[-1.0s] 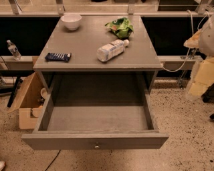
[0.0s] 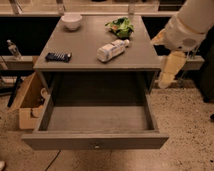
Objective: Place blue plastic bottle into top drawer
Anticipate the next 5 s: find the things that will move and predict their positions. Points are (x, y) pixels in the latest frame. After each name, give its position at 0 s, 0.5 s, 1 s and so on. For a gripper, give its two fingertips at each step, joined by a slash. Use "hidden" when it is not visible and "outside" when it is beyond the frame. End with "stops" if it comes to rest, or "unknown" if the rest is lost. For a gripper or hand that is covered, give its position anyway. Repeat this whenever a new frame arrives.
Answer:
clear plastic bottle with blue label: (113, 50) (113, 50) (113, 50) (113, 50) (113, 50) (113, 50) (113, 50) (113, 51) (114, 52) (116, 53) (124, 52)
robot gripper: (148, 43)/(163, 86) (134, 42)/(150, 81) (130, 38)/(147, 76) (120, 32)/(142, 67) (113, 33)/(135, 63) (109, 35)/(129, 62) (106, 35)/(126, 61) (105, 40)/(121, 61) (105, 50)/(115, 61) (108, 49)/(116, 61) (116, 45)/(123, 61)

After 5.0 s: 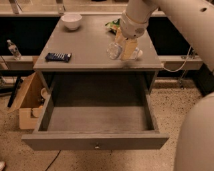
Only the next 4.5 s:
clear plastic bottle with blue label: (124, 52) (131, 60) (132, 65) (127, 86) (122, 98) (121, 103) (118, 107) (116, 108) (116, 107) (106, 119)
robot gripper: (116, 45)/(123, 61) (124, 51)/(130, 68) (125, 57)/(130, 73) (121, 78)/(124, 93) (115, 91)/(116, 105) (114, 96)/(113, 108) (112, 99)/(110, 110) (111, 101)/(107, 112) (112, 100)/(108, 112) (112, 99)/(105, 117)

